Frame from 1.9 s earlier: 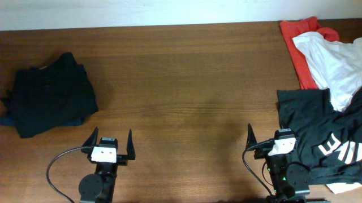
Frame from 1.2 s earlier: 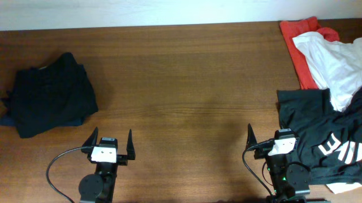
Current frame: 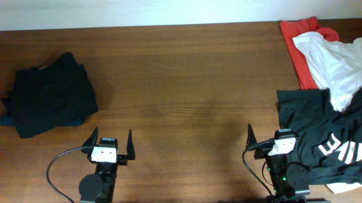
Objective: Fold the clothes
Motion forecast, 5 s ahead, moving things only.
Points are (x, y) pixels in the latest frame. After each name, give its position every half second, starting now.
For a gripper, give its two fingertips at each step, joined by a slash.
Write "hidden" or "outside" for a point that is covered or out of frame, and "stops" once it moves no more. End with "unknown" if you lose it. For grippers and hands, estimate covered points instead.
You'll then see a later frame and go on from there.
dark green Nike T-shirt: (324, 137) (324, 137) (324, 137) (324, 137) (324, 137) (324, 137) (324, 137) (324, 137) (328, 131) (327, 110) (298, 102)
robot's left gripper: (99, 127)/(130, 130) (99, 127)/(130, 130) (99, 127)/(130, 130) (99, 126)/(130, 128) (98, 115)/(130, 119) (99, 107)/(131, 111) stops
robot's right gripper: (250, 124)/(280, 121) (250, 124)/(280, 121) (250, 124)/(280, 121) (251, 126)/(280, 123) (255, 114)/(286, 112) (251, 98)/(280, 95) (268, 98)/(289, 102) (287, 104)/(287, 104) (303, 89)/(304, 89) (329, 58)/(329, 58) (232, 80)/(232, 80)

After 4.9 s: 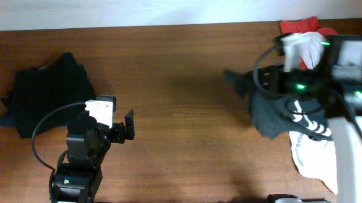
dark green Nike T-shirt: (300, 103) (288, 99) (273, 99) (266, 103) (263, 106) (269, 106) (258, 101) (220, 92) (194, 86) (189, 86) (189, 86)
robot's left gripper: (99, 108)/(131, 112) (99, 108)/(131, 112) (99, 108)/(131, 112) (138, 119)/(162, 123) (176, 129)/(197, 128) (200, 119)/(200, 119) (154, 71)/(154, 71) (108, 47)/(108, 47) (118, 100)/(143, 97) (127, 112)/(149, 108) (135, 111)/(151, 108)
robot's right gripper: (250, 73)/(250, 73) (181, 81)/(182, 81) (202, 81)/(229, 77) (278, 90)/(310, 99) (280, 91)/(311, 101) stops

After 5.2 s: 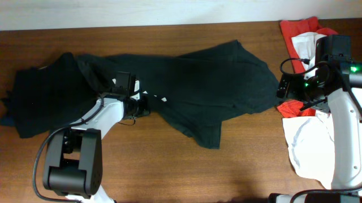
dark green Nike T-shirt: (189, 86) (186, 89) (183, 94) (183, 94) (183, 94) (183, 94) (179, 96) (172, 98) (170, 99) (170, 99) (173, 92)
robot's left gripper: (142, 111)/(148, 110) (121, 122)/(121, 122) (97, 127)/(124, 117) (135, 140)/(158, 132) (139, 142)/(160, 134) (147, 134)/(149, 134) (131, 133)/(131, 133) (108, 141)/(108, 141) (105, 143)/(105, 143) (105, 142)/(105, 142) (105, 139)/(105, 139)
robot's right gripper: (279, 93)/(310, 103) (279, 93)/(310, 103) (279, 93)/(310, 103) (279, 93)/(310, 103) (279, 93)/(310, 104) (279, 94)/(310, 104) (277, 96)/(308, 106) (262, 117)/(283, 126) (260, 120)/(274, 127) (259, 115)/(272, 122) (264, 121)/(264, 121)

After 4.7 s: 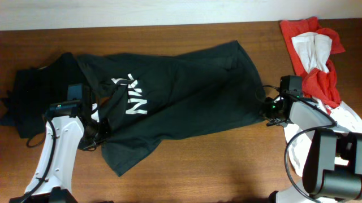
dark green Nike T-shirt: (170, 99) (175, 87) (181, 75) (195, 75) (187, 48) (191, 62) (196, 77) (195, 87) (190, 96) (187, 93) (186, 85)
robot's left gripper: (105, 142)/(105, 142) (100, 117)/(100, 117) (47, 53)/(47, 53) (44, 26)/(44, 26) outside outside (125, 94)/(125, 94) (115, 129)/(115, 129) (100, 137)/(100, 137) (98, 102)/(98, 102) (107, 86)/(107, 86)
robot's right gripper: (264, 114)/(266, 116) (271, 108)/(271, 108) (322, 54)/(322, 54) (330, 30)/(330, 30) outside outside (292, 95)/(292, 95) (280, 135)/(280, 135) (289, 146)/(289, 146) (288, 106)/(290, 107) (283, 90)/(285, 91)

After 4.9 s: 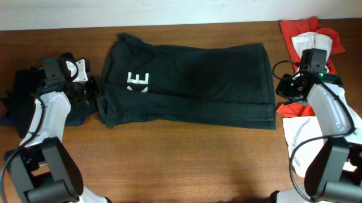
robot's left gripper: (105, 87)/(105, 87) (104, 87)/(116, 83) (122, 100)/(134, 99) (137, 118)/(143, 119) (138, 112)/(139, 112) (136, 115)/(139, 116) (137, 67)/(142, 68) (119, 105)/(140, 106) (110, 122)/(131, 119) stops
robot's right gripper: (284, 91)/(286, 92) (276, 106)/(282, 109) (275, 110)/(282, 114) (274, 111)/(282, 114) (274, 111)/(282, 114) (274, 111)/(282, 114) (274, 111)/(282, 115) (274, 112)/(282, 116) (272, 114)/(280, 118) (265, 117)/(271, 120) (269, 118)/(269, 118)

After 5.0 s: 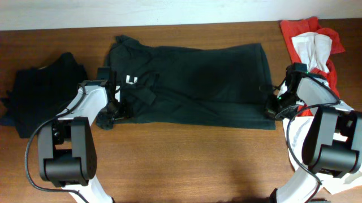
dark green Nike T-shirt: (186, 85) (188, 92) (190, 100) (192, 108) (192, 113) stops
robot's left gripper: (110, 122)/(131, 119) (110, 122)/(131, 119) (110, 123)/(131, 119) (121, 144)/(121, 144) (104, 125)/(126, 120) (112, 74)/(132, 70) (130, 66)/(142, 63) (137, 65)/(144, 63) (137, 65)/(144, 63) (135, 67)/(141, 65) (137, 66)/(137, 66)
robot's right gripper: (269, 118)/(269, 118) (273, 80)/(283, 85) (268, 118)/(271, 120) (287, 149)/(287, 149) (282, 130)/(299, 141) (281, 113)/(300, 125) (273, 110)/(293, 120) (275, 104)/(293, 114) stops

